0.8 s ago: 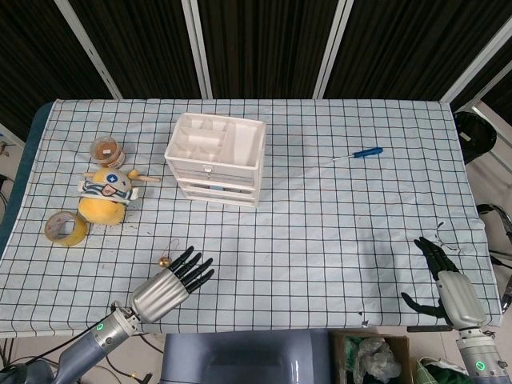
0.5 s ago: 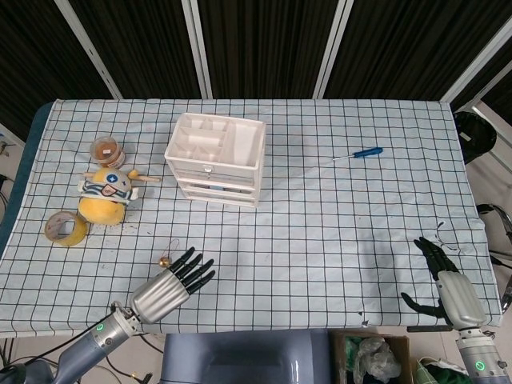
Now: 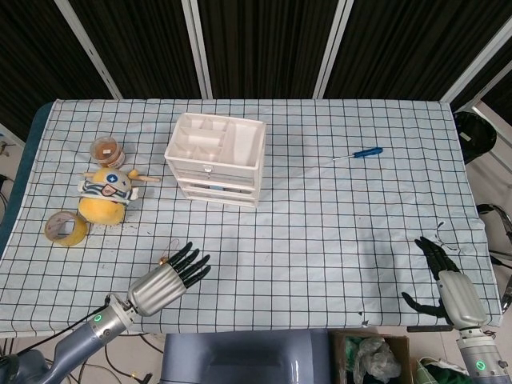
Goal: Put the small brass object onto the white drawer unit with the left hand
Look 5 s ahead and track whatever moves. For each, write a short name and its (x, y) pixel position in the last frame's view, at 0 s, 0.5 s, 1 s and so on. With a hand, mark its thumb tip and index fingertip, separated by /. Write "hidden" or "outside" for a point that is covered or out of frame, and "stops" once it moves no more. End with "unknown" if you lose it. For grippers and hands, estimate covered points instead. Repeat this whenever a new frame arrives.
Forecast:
left robot hand: (190, 281)/(210, 266) (193, 265)/(192, 262) (191, 258)/(184, 258) (186, 257)/(181, 256) (184, 256)/(180, 255) (183, 255)/(179, 254) (183, 256)/(179, 255) (186, 253)/(182, 251) (195, 230)/(190, 228) (207, 202)/(202, 201) (219, 190)/(214, 188)

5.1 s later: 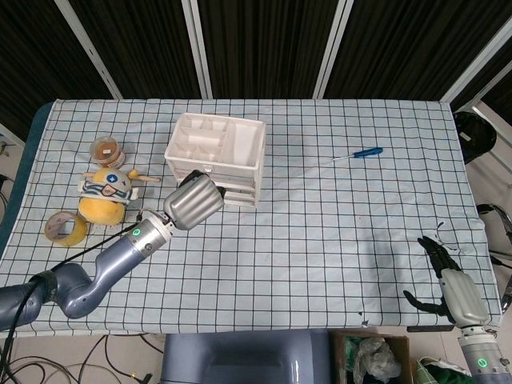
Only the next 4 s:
small brass bell with red loop: hidden hidden hidden hidden hidden hidden (221, 199) (206, 195) (206, 195)
left robot hand: (221, 188)/(216, 186) (229, 184)/(224, 182) (226, 187)/(222, 186) (221, 190)/(217, 188) (217, 194)/(212, 192) (214, 193)/(207, 192) (214, 189)/(199, 194) (178, 206)/(165, 202) (94, 263)/(113, 214)

